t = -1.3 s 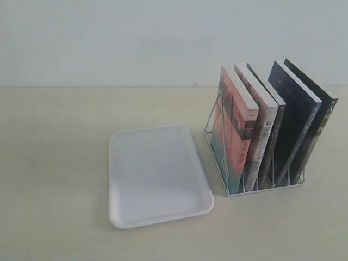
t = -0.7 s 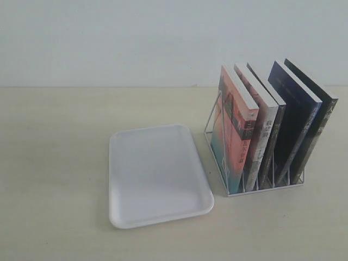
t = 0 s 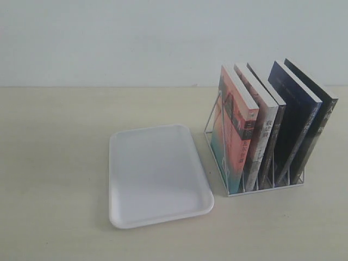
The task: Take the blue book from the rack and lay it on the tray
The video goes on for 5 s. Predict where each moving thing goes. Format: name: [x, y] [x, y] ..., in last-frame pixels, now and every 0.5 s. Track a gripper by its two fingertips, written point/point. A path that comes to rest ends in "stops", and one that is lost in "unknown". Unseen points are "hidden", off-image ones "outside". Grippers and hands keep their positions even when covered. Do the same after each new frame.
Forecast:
dark brown book: [258, 123] [258, 123] [258, 123] [258, 123] [258, 123] [258, 123] [258, 123] [258, 123] [264, 123] [263, 123] [265, 118]
robot's right gripper: outside outside outside outside [329, 26]/[329, 26] [271, 41]/[271, 41] [246, 63]/[261, 59] [251, 73]/[266, 69] [256, 80]/[271, 74] [254, 88]/[268, 83] [258, 87]/[264, 85]

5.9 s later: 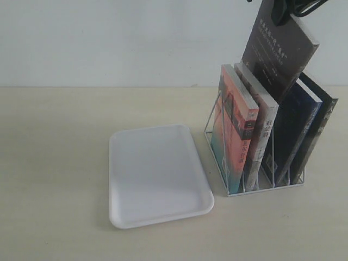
dark brown book: [271, 64] [271, 99] [267, 113] [264, 116] [262, 120] stops
white and grey book: [246, 125] [246, 125] [246, 125] [246, 125] [246, 125] [246, 125] [246, 125] [247, 124] [250, 119] [255, 103] [259, 90]
robot's right gripper: [271, 19]/[278, 17] [267, 56]/[274, 53] [260, 74]/[266, 72] [259, 74]/[265, 72] [251, 75]/[272, 69] [254, 51]/[278, 45] [238, 72]/[260, 69] [234, 88]/[255, 85] [239, 90]/[250, 88] [250, 54]/[262, 52] [253, 47]/[265, 46]

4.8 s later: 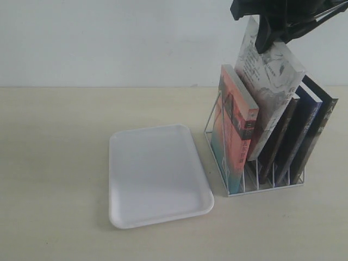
white and grey book: [259, 90] [259, 90] [256, 102] [252, 113] [249, 117] [246, 122] stops
robot's right gripper: [253, 47]/[265, 46] [253, 47]/[265, 46] [250, 54]/[262, 52] [242, 82]/[253, 80] [239, 75]/[260, 71] [283, 21]/[309, 14] outside [290, 59]/[297, 58] [288, 60]/[299, 58] [289, 72]/[298, 70] [281, 73]/[304, 69]

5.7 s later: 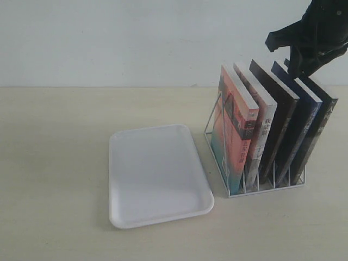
blue book with crescent moon: [282, 121] [282, 121] [284, 115] [293, 90] [297, 76] [312, 44] [304, 0] [187, 0] [167, 74] [160, 112] [159, 127]
robot's right gripper: [286, 74]/[300, 71] [282, 83]/[296, 80] [280, 94]/[287, 93] [300, 50]/[308, 49] [304, 41]/[312, 40] [328, 17]/[336, 15] outside outside [167, 76]/[170, 68] [145, 105]/[147, 97] [148, 122]/[147, 114]

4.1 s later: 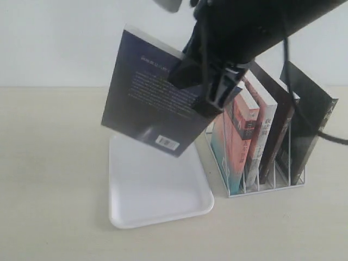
blue book with crescent moon: [162, 92] [160, 117] [159, 127] [161, 134] [162, 142] [162, 148] hidden [160, 171] stops
robot's right gripper: [165, 81]/[167, 73] [150, 120]/[151, 113] [149, 120]/[147, 113] [155, 135]/[153, 128] [153, 141]/[152, 134] [161, 168]/[162, 148] [158, 174]/[158, 166] [157, 177]/[161, 145] [164, 106]/[165, 105] [340, 2]/[340, 2] outside

